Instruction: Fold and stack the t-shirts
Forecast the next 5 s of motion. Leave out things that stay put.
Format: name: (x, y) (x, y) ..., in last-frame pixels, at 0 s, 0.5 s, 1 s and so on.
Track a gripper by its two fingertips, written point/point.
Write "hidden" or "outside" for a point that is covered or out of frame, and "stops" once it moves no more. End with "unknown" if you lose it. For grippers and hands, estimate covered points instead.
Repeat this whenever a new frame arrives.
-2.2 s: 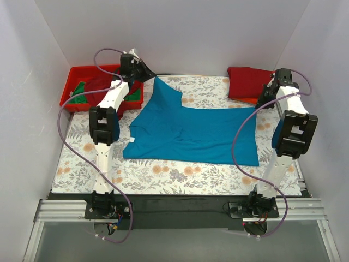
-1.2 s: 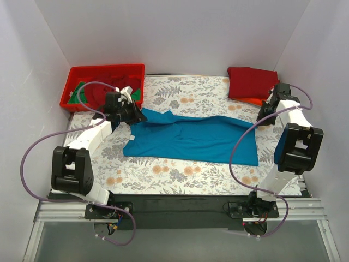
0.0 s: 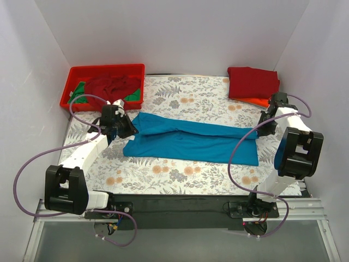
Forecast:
robot's left gripper: (140, 131)/(140, 131) (139, 139)/(143, 132) (160, 131)/(165, 125) (166, 131)/(171, 125) (164, 129)/(169, 124) (164, 133)/(170, 127) (166, 138)/(171, 132) (169, 140)/(174, 134) (173, 145)/(178, 139) (170, 137)/(175, 131) (149, 142)/(153, 135)
robot's right gripper: (259, 135)/(259, 135) (259, 132)/(267, 135) (224, 126)/(231, 127) (219, 128)/(225, 129) (218, 130)/(225, 132) (219, 132)/(225, 134) (219, 134)/(225, 135) (219, 136)/(225, 137) (219, 136)/(225, 137) (213, 132)/(219, 133) (176, 139)/(182, 138)

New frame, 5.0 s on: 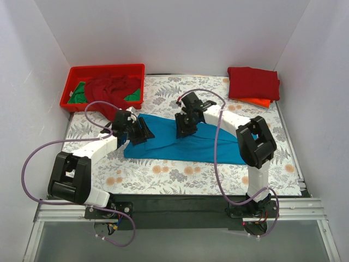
robot's left gripper: (150, 141)/(153, 133) (149, 143)/(152, 136) (148, 145)/(151, 139) (146, 147)/(149, 143) (148, 148)/(149, 146) (149, 145)/(149, 145) (148, 145)/(148, 145) (148, 146)/(148, 146) (148, 144)/(148, 144) (147, 151)/(147, 151) (147, 152)/(147, 152)
robot's right gripper: (177, 137)/(183, 136) (177, 142)/(182, 141) (177, 141)/(179, 141) (178, 141)/(178, 141) (178, 141)/(178, 141) (178, 141)/(178, 141) (178, 141)/(178, 141) (178, 141)/(178, 141) (178, 140)/(178, 140) (180, 144)/(180, 144) (180, 146)/(180, 146)

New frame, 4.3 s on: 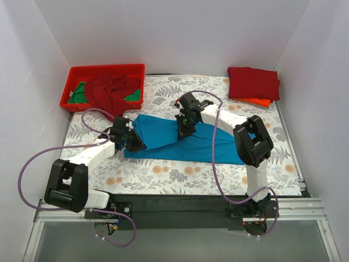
robot's left gripper: (147, 146)/(147, 146) (147, 152)/(147, 152) (145, 157)/(148, 151) (141, 130)/(145, 121) (140, 124)/(143, 117) (141, 121)/(144, 116) (144, 117)/(145, 114) (145, 117)/(145, 117) (143, 118)/(143, 118) (140, 119)/(141, 116) (140, 114)/(143, 106)
robot's right gripper: (178, 139)/(178, 139) (181, 145)/(181, 145) (180, 146)/(180, 146) (184, 136)/(191, 135) (234, 121)/(240, 123) (247, 127)/(252, 129) (252, 131)/(256, 132) (254, 132)/(257, 133) (255, 132)/(255, 132) (256, 131)/(259, 132) (256, 117)/(264, 121)

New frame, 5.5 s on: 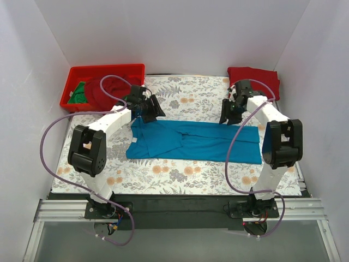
teal t-shirt: (192, 141) (194, 141) (199, 139) (204, 137) (205, 136) (207, 134) (210, 134) (211, 135) (210, 135) (208, 136) (204, 137)
robot's left gripper: (159, 120)/(164, 112) (163, 133)/(167, 125) (172, 127)/(177, 120) (181, 113)/(186, 106) (178, 108)/(183, 99) (177, 123)/(181, 114) (182, 110)/(184, 101) (182, 106)/(185, 97) (179, 101)/(182, 92) (188, 109)/(190, 100) (186, 109)/(189, 100)
robot's right gripper: (220, 123)/(228, 124) (218, 136)/(226, 137) (221, 142)/(229, 143) (224, 142)/(232, 144) (223, 140)/(231, 141) (220, 140)/(228, 141) (218, 145)/(225, 146) (211, 148)/(218, 149) (216, 148)/(224, 149) (218, 159)/(226, 160) (209, 163)/(216, 163)

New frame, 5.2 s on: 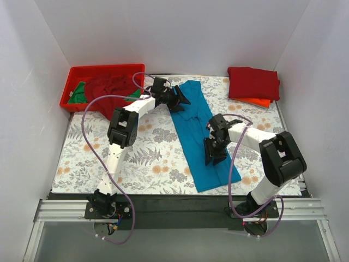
teal t-shirt: (202, 137) (197, 137) (192, 136) stops
robot's left gripper: (186, 109)/(189, 100) (183, 107)/(186, 99) (183, 107)/(186, 98) (182, 106)/(186, 96) (170, 106)/(176, 95) (159, 169)/(168, 161) (163, 180)/(173, 171) (167, 185)/(174, 180) (170, 187)/(175, 184) (174, 186)/(174, 186) (174, 185)/(174, 185)
robot's right gripper: (206, 164)/(213, 164) (195, 165)/(203, 165) (187, 165)/(194, 165) (186, 162)/(193, 162) (204, 171)/(212, 169) (213, 184)/(221, 183) (211, 185)/(218, 184) (214, 186)/(215, 186) stops

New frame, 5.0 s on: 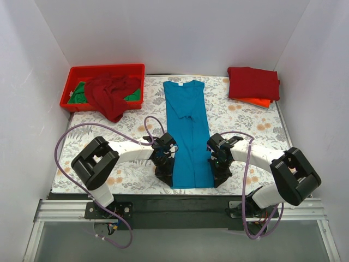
teal t-shirt: (190, 136) (188, 131) (187, 125) (187, 120) (187, 115) stops
robot's left gripper: (174, 185)/(174, 185) (175, 175)/(175, 175) (175, 158)/(175, 158) (173, 140)/(173, 140) (172, 128)/(172, 128) (171, 125)/(171, 125) (167, 125)/(173, 119) (165, 124)/(173, 116) (176, 139)/(184, 131) (178, 150)/(185, 143) (176, 153)/(184, 147)
robot's right gripper: (215, 186)/(215, 186) (213, 175)/(213, 175) (208, 157)/(208, 157) (204, 133)/(204, 133) (207, 123)/(207, 123) (205, 123)/(205, 123) (202, 120)/(205, 120) (197, 114)/(205, 113) (192, 117)/(199, 117) (190, 122)/(197, 123) (196, 112)/(203, 113)

